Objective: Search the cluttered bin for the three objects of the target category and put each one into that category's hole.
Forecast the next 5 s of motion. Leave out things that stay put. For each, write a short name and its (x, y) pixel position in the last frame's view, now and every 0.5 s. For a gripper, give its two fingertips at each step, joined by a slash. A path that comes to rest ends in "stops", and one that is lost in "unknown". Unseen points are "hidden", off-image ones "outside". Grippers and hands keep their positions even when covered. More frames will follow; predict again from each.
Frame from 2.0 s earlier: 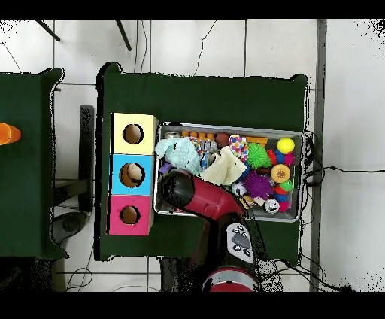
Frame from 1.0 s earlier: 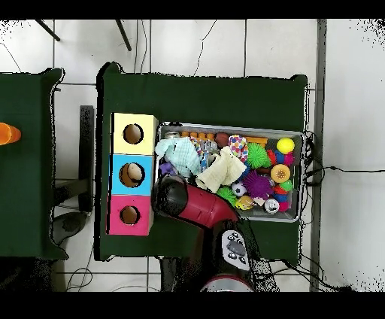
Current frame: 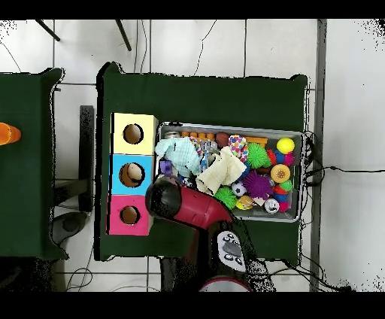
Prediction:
yellow toy french fries: hidden hidden (169, 187) (169, 187) (169, 187) (169, 187) (169, 188) (167, 191) (162, 195) (158, 194) (148, 206)
gripper: (169, 177)/(179, 182) (165, 181)/(176, 186) (164, 185)/(175, 190) (167, 188)/(177, 192) (168, 187)/(178, 191) (170, 188)/(171, 189) (171, 189)/(171, 189) (168, 193)/(168, 193) (160, 198)/(160, 198) (155, 196)/(155, 196) (145, 209)/(145, 209)

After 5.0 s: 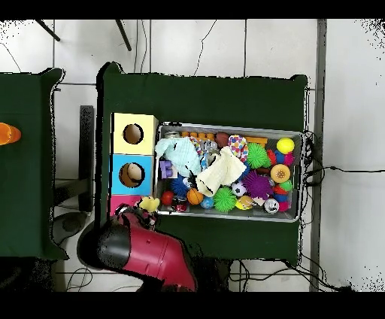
yellow toy french fries: (148, 206) (142, 222) (134, 237) (123, 246) (130, 242) (132, 240) (132, 241) (132, 241) (134, 246) hidden hidden
gripper: (145, 209)/(145, 209) (139, 225)/(139, 225) (131, 241)/(131, 241) (117, 251)/(117, 251) (124, 244)/(124, 244) (129, 240)/(129, 240) (127, 240)/(127, 240) (126, 241)/(126, 241) (120, 244)/(120, 244) (117, 234)/(117, 234) (116, 223)/(116, 223)

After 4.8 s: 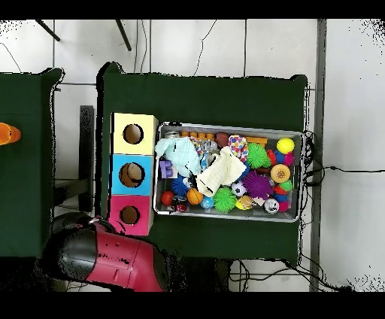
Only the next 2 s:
gripper: (117, 227)/(117, 227) (116, 222)/(116, 222) (118, 222)/(118, 222) (119, 222)/(119, 222) (127, 214)/(127, 214)

